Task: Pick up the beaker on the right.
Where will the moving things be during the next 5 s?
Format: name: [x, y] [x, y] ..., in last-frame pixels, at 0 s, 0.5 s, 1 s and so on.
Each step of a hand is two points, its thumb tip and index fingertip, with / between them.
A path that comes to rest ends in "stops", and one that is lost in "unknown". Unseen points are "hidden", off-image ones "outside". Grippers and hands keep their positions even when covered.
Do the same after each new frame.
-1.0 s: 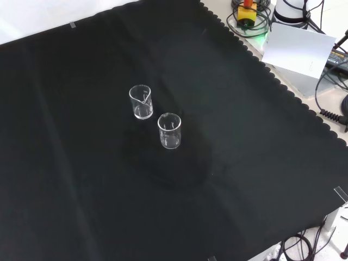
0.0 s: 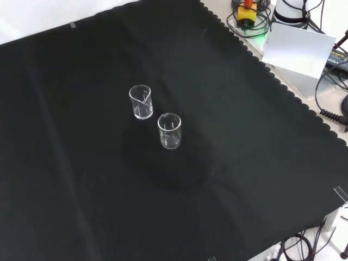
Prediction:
white robot hand: outside outside outside outside [166, 48]/[131, 45] [162, 67]/[126, 65] [160, 73]/[125, 72] [162, 81]/[126, 83] [158, 83]/[122, 84] [157, 85]/[121, 88] [157, 88]/[120, 92]

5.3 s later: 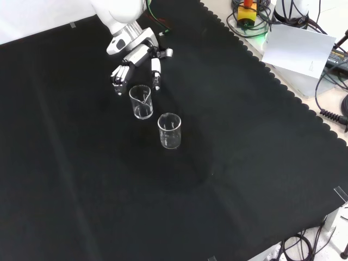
clear glass beaker with spout: [141, 102] [141, 102] [141, 102] [141, 102] [141, 102] [141, 102] [141, 102] [141, 102] [141, 102] [140, 95] [139, 89]
white robot hand: [157, 89]/[120, 94] [157, 92]/[119, 97] [156, 95]/[118, 99] [156, 97]/[118, 101] [157, 98]/[119, 104] [157, 99]/[119, 106] [157, 100]/[120, 107] [157, 102]/[121, 108] [156, 102]/[123, 108] [156, 96]/[124, 102] [155, 90]/[125, 96]

